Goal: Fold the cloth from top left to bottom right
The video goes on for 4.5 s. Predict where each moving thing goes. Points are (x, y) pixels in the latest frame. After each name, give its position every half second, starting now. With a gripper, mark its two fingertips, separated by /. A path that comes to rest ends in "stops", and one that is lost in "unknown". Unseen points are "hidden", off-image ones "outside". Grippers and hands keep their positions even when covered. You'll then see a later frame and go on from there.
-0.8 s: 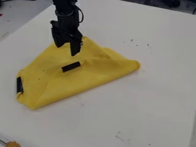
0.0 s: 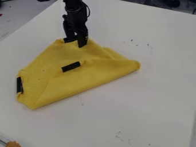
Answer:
black robot gripper: (70, 38)/(81, 47) (69, 29)/(79, 38) (67, 32)/(76, 39) (67, 36)/(73, 40) (70, 37)/(72, 39) (72, 41)/(74, 43) (74, 50)/(77, 52) (77, 59)/(80, 60) (79, 63)/(84, 67) (80, 60)/(91, 70)

